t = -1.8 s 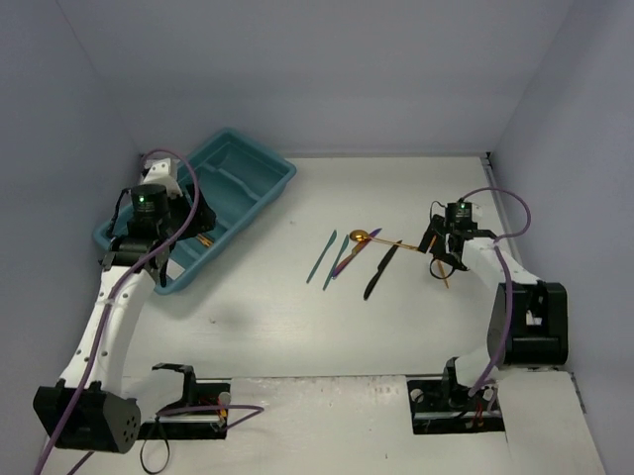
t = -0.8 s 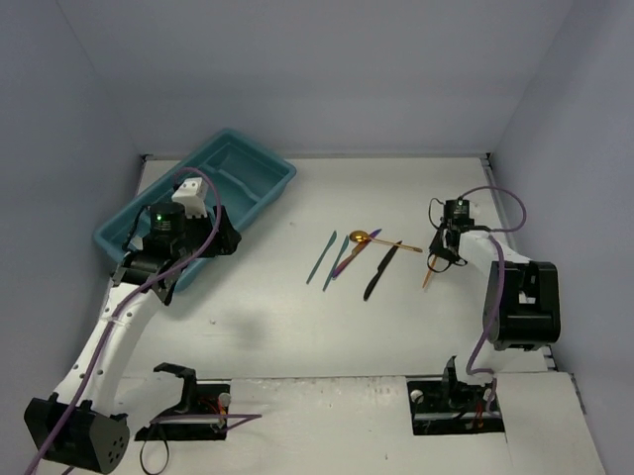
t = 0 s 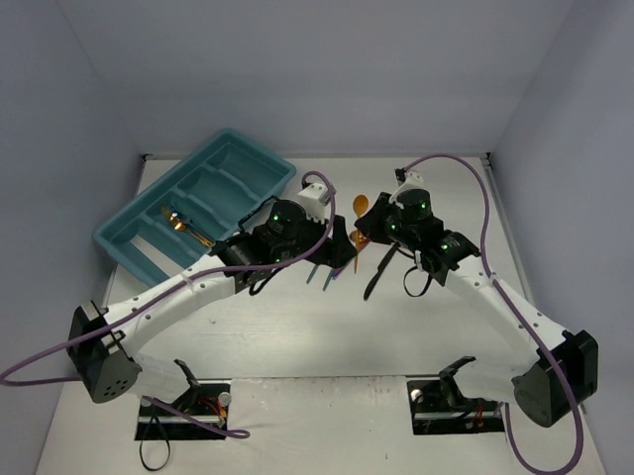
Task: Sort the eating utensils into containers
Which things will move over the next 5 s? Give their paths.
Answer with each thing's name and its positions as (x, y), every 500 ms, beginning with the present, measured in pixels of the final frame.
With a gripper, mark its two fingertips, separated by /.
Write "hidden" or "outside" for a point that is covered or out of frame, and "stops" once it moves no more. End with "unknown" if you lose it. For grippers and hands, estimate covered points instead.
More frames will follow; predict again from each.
orange plastic spoon: (359, 233) (355, 230) (343, 227) (263, 202) hidden (214, 202) stops
robot's left gripper: (334, 243)/(356, 251) (348, 247)/(358, 250) (339, 243)/(342, 244) (269, 216)/(272, 215) (213, 182)/(215, 180) (213, 202)/(226, 191) (198, 184)/(218, 176) (189, 250)/(212, 246) (185, 253)/(209, 249) (192, 252)/(216, 249) (216, 241)/(239, 239)
robot's right gripper: (357, 223)/(360, 224) (349, 220)/(352, 221) (344, 215)/(363, 221) (406, 209)/(429, 219) (405, 230)/(430, 238) (402, 234)/(426, 242) (383, 223)/(406, 225) (376, 242)/(396, 235) (372, 244)/(382, 239) (377, 232)/(379, 231) (372, 222)/(383, 215)

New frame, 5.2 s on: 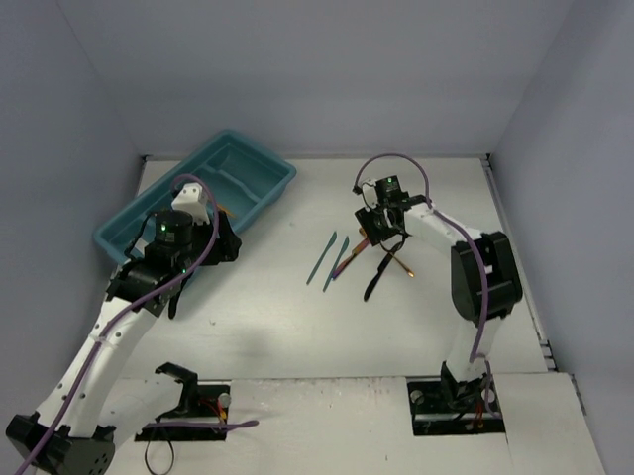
gold metal spoon: (384, 248) (384, 248) (379, 253) (362, 225) (348, 226) (340, 223) (320, 229) hidden (214, 198) stops
robot's left gripper: (216, 242)/(239, 240) (214, 243)/(237, 241) (223, 246)/(245, 245) (289, 251)/(311, 254) (336, 242)/(358, 246) (347, 246)/(350, 246) (304, 241)/(307, 241) (222, 187)/(224, 185) (218, 205)/(225, 198) (242, 195)/(253, 190) (298, 238)/(310, 241)
robot's right gripper: (371, 240)/(383, 233) (375, 247)/(382, 243) (372, 242)/(375, 241) (362, 208)/(365, 207) (341, 212)/(344, 212) (340, 212)/(343, 212) (354, 209)/(381, 214) (403, 224)/(430, 232) (403, 231)/(429, 238) (403, 233)/(430, 240) (405, 236)/(432, 244)

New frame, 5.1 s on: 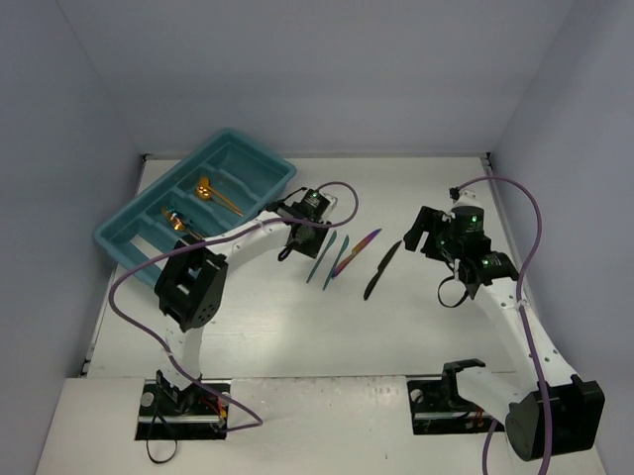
teal plastic knife: (322, 256) (322, 256) (322, 256) (321, 256) (294, 225) (253, 176) (247, 177) stops
robot's left gripper: (301, 249)/(312, 254) (311, 256)/(321, 262) (315, 258)/(324, 262) (319, 260)/(321, 262) (283, 201)/(286, 201) (256, 175)/(258, 173) (249, 169)/(257, 160) (299, 204)/(311, 202) (320, 264)/(332, 267) (324, 265)/(334, 268) (329, 261)/(338, 264)
robot's right gripper: (406, 237)/(433, 244) (408, 241)/(435, 248) (409, 242)/(436, 249) (410, 246)/(438, 253) (411, 247)/(438, 254) (410, 249)/(438, 256) (410, 250)/(438, 258) (411, 249)/(439, 256) (410, 256)/(438, 263) stops

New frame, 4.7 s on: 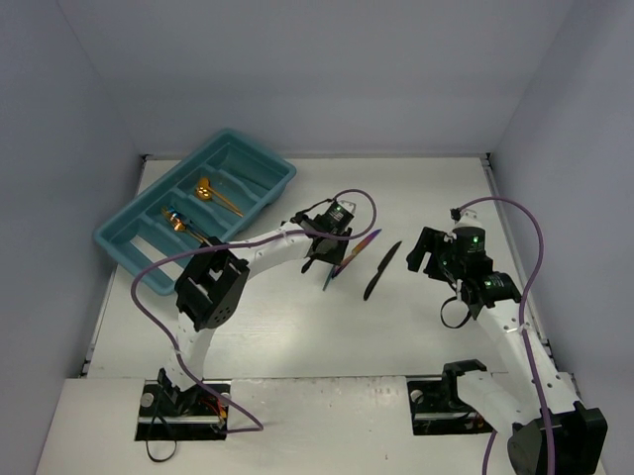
teal plastic knife: (336, 262) (335, 263) (334, 263) (328, 252) (285, 186) (254, 177) (246, 181) stops
robot's left gripper: (327, 258)/(337, 261) (329, 261)/(338, 264) (327, 274)/(332, 276) (328, 273)/(331, 274) (287, 197)/(291, 196) (259, 176)/(261, 174) (259, 173)/(268, 164) (337, 220)/(353, 221) (347, 269)/(361, 274) (353, 264)/(365, 269) (354, 262)/(359, 263)

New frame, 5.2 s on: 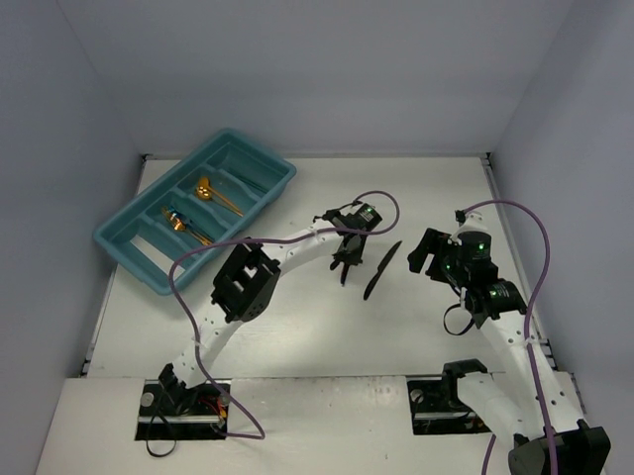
iridescent purple knife: (351, 253) (305, 217) (260, 180) (242, 169) (244, 177) (246, 180) (246, 180) (246, 180) (246, 180) hidden (246, 180)
black knife: (382, 270) (382, 270) (382, 270) (382, 270) (382, 270) (382, 270) (382, 270) (382, 270) (363, 251) (308, 195) (271, 170)
robot's left gripper: (344, 261)/(349, 263) (305, 213)/(311, 213) (251, 170)/(255, 167) (252, 183)/(258, 178) (275, 175)/(297, 171) (352, 253)/(371, 267) (365, 275)/(381, 290) (373, 275)/(382, 284) (369, 277)/(372, 280) (309, 218)/(314, 218) (256, 170)/(260, 167)
robot's right gripper: (409, 256)/(437, 263) (409, 256)/(437, 263) (408, 257)/(436, 264) (407, 259)/(434, 266) (408, 259)/(435, 266) (413, 256)/(440, 266) (442, 254)/(472, 273) (453, 256)/(482, 277) stops

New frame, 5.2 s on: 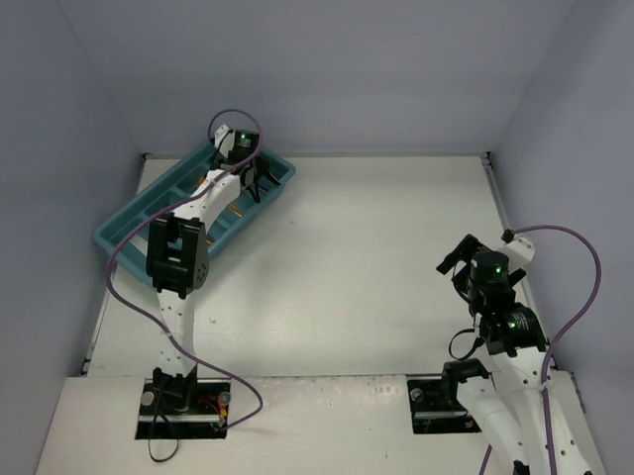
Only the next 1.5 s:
black knife: (257, 164) (245, 181) stops
robot's left gripper: (260, 171)/(263, 168) (247, 171)/(261, 155) (190, 145)/(217, 133) (71, 269)/(118, 252)
robot's right gripper: (447, 257)/(479, 279) (446, 258)/(478, 278) (453, 241)/(491, 259) (462, 229)/(509, 244)

